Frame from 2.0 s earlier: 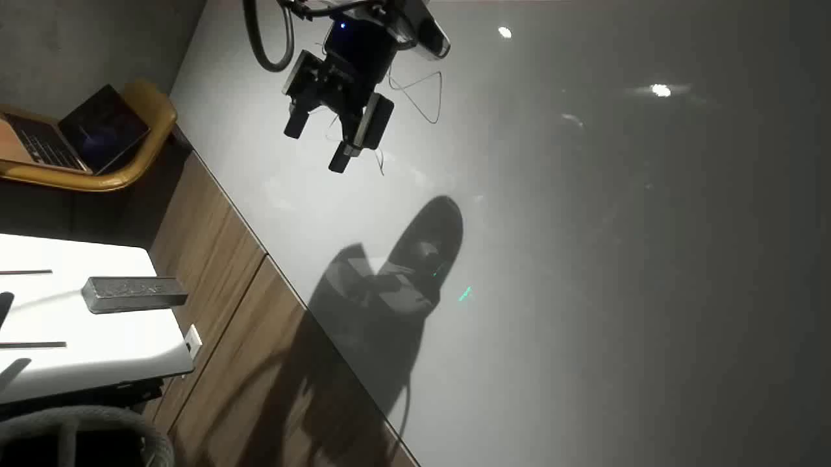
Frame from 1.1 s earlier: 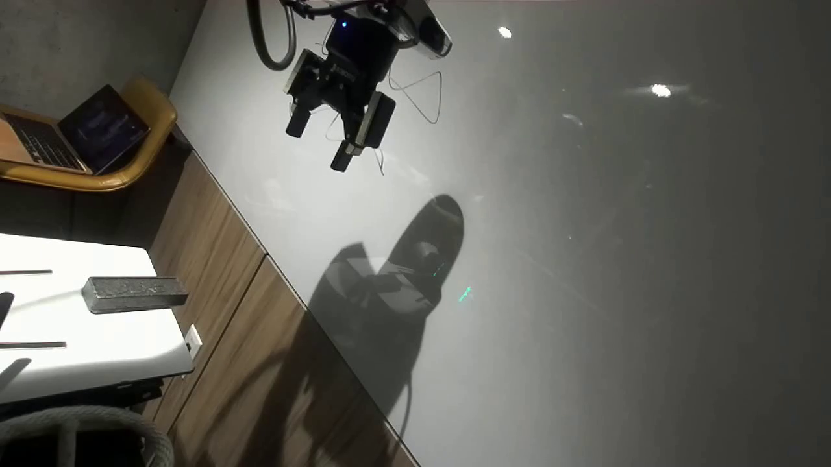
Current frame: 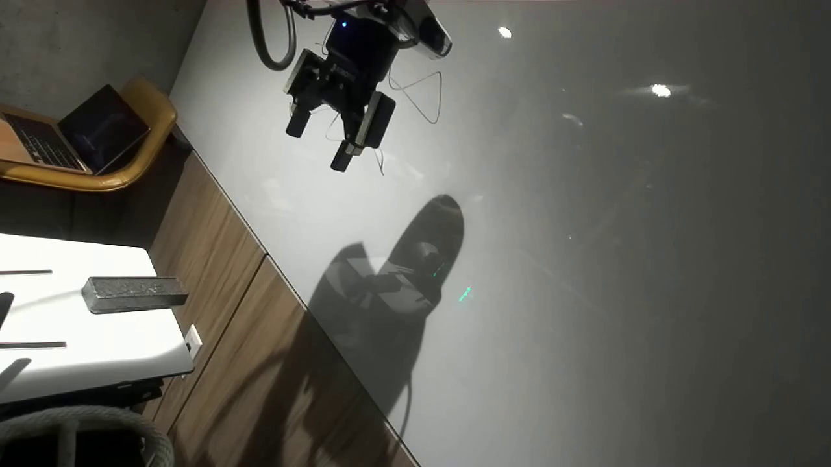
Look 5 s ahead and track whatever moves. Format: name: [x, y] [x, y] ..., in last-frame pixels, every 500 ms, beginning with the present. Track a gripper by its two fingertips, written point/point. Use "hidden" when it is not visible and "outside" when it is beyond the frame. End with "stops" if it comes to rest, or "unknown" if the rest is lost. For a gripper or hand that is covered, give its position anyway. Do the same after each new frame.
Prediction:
gripper: [337, 169]/[295, 138] [317, 172]/[275, 141] [249, 171]/[212, 143] [199, 209]/[178, 182] [184, 225]/[166, 197] [187, 222]/[168, 194] [177, 242]/[162, 213] [172, 268]/[159, 237] [139, 288]/[128, 256] [116, 299]/[105, 270] [127, 320]/[117, 289]

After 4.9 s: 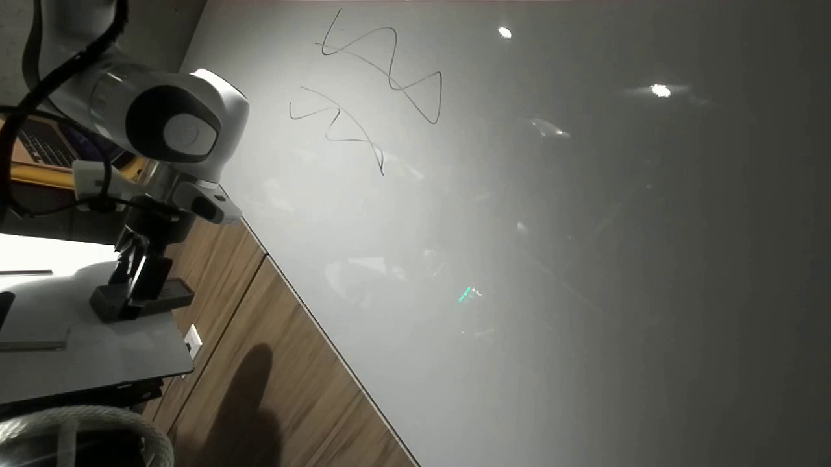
gripper: [127, 318]/[117, 288] [125, 324]/[112, 290] [131, 320]/[104, 286] [153, 314]/[120, 281] [148, 312]/[112, 278] [141, 316]/[103, 281] [138, 318]/[98, 284] [142, 316]/[103, 284] [148, 313]/[110, 281] [135, 313]/[113, 294] [140, 300]/[118, 282]

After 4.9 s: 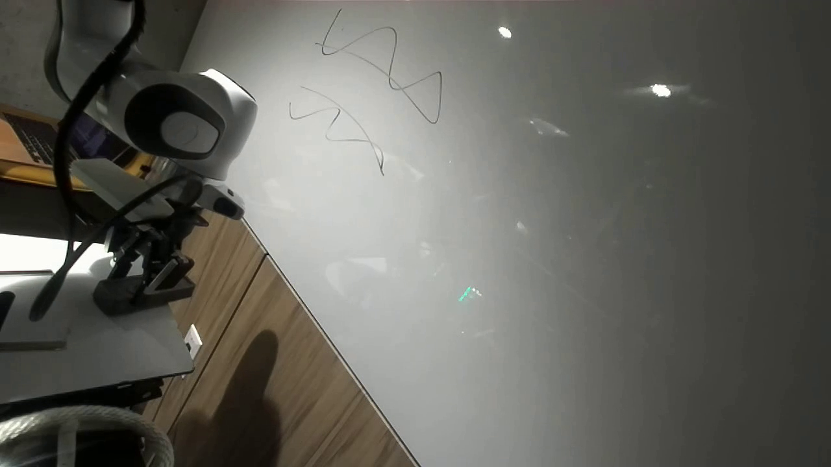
dark rectangular whiteboard eraser: [143, 293] [173, 237] [202, 165] [225, 110] [246, 79] [275, 78] [303, 78] [321, 58] [328, 47] [327, 43] [323, 41]
gripper: [137, 304]/[115, 287] [169, 252]/[147, 238] [198, 170]/[175, 159] [229, 118]/[206, 110] [239, 84]/[216, 79] [267, 91]/[244, 89] [312, 86]/[292, 87] [333, 59]/[314, 59] [336, 49]/[317, 50] [335, 41]/[316, 43] [334, 42]/[316, 44]

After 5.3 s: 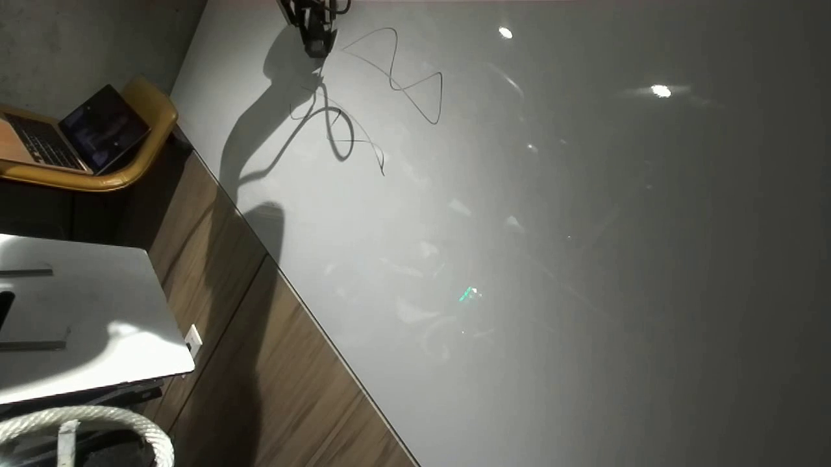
dark rectangular whiteboard eraser: [319, 42] [304, 49] [313, 51] [348, 53] [408, 59] [470, 82] [480, 111] [445, 102] [408, 92] [361, 78] [327, 91]
gripper: [327, 44]/[309, 46] [311, 53]/[294, 54] [319, 54]/[302, 55] [355, 55]/[337, 58] [417, 56]/[398, 62] [499, 75]/[474, 81] [490, 129]/[466, 129] [460, 133]/[437, 132] [416, 95]/[396, 94] [368, 81]/[349, 80] [332, 97]/[315, 95]

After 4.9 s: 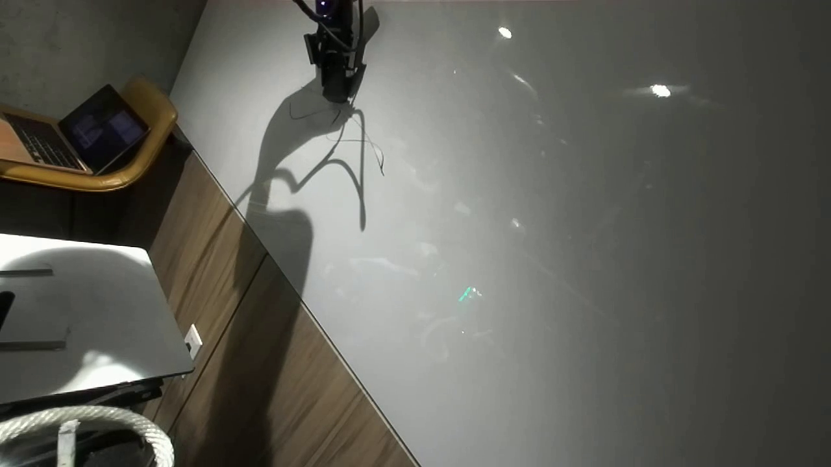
dark rectangular whiteboard eraser: [339, 84] [297, 106] [296, 108] [306, 107] [335, 123] [370, 152] [363, 173] [372, 184] [359, 169] [332, 141] [329, 131]
gripper: [346, 90]/[328, 88] [301, 114]/[284, 112] [300, 113]/[283, 112] [311, 113]/[293, 112] [340, 128]/[321, 128] [380, 159]/[361, 158] [380, 177]/[363, 176] [379, 194]/[363, 194] [371, 177]/[354, 177] [338, 145]/[321, 145] [330, 130]/[313, 132]

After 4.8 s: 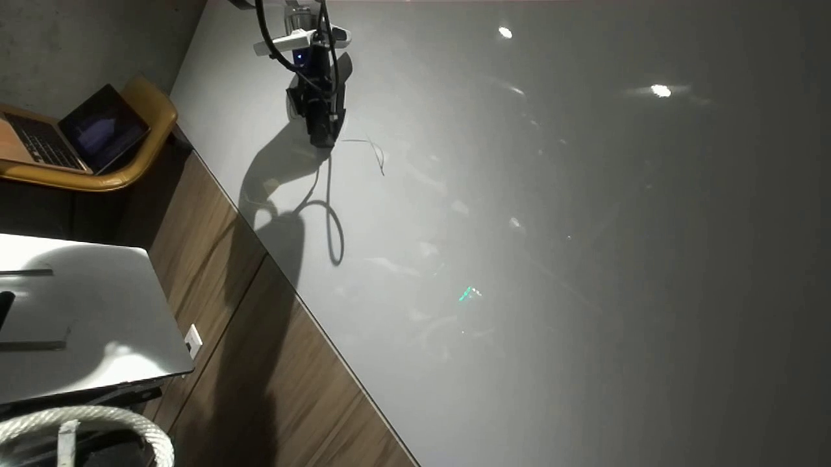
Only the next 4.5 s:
dark rectangular whiteboard eraser: [325, 130] [337, 133] [396, 156] [392, 174] [379, 161] [359, 147] [327, 135] [296, 124] [289, 115] [285, 107]
gripper: [332, 134]/[314, 135] [342, 134]/[324, 137] [405, 156]/[385, 161] [405, 180]/[384, 181] [392, 168]/[372, 167] [362, 148]/[343, 147] [321, 138]/[303, 136] [300, 131]/[283, 130] [283, 119]/[266, 117] [287, 114]/[270, 113]

